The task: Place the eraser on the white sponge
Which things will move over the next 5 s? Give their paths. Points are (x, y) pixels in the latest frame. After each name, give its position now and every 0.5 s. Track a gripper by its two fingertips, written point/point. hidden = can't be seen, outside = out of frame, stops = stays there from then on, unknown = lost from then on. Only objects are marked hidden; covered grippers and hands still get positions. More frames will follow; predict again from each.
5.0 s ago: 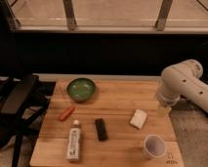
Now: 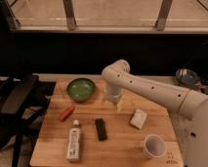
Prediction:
black eraser: (101, 130) (101, 130) (101, 130) (102, 130) (102, 129) (102, 129) (102, 129) (103, 129) (103, 129) (109, 126) (116, 122)
robot's right gripper: (118, 114)/(103, 105) (114, 118)/(99, 110) (113, 120)/(97, 113) (112, 125)/(95, 120) (112, 130)/(94, 126) (112, 131)/(94, 126) (111, 129)/(94, 125) (109, 130)/(95, 126) (106, 126)/(101, 125) (114, 122)/(109, 120) (119, 119)/(114, 117)

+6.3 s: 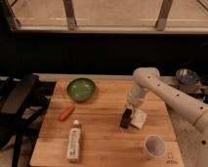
black eraser: (126, 118) (128, 118) (130, 117) (132, 117) (133, 117) (135, 116) (137, 116) stops
robot's right gripper: (129, 116)/(125, 113) (132, 113)/(127, 111) (147, 112)/(140, 107) (142, 111)/(140, 110) (145, 112)/(142, 111) (143, 113)/(141, 112) (142, 112)/(140, 111) (141, 112)/(139, 111) (144, 114)/(135, 110) (150, 116)/(130, 107) (146, 115)/(132, 108)

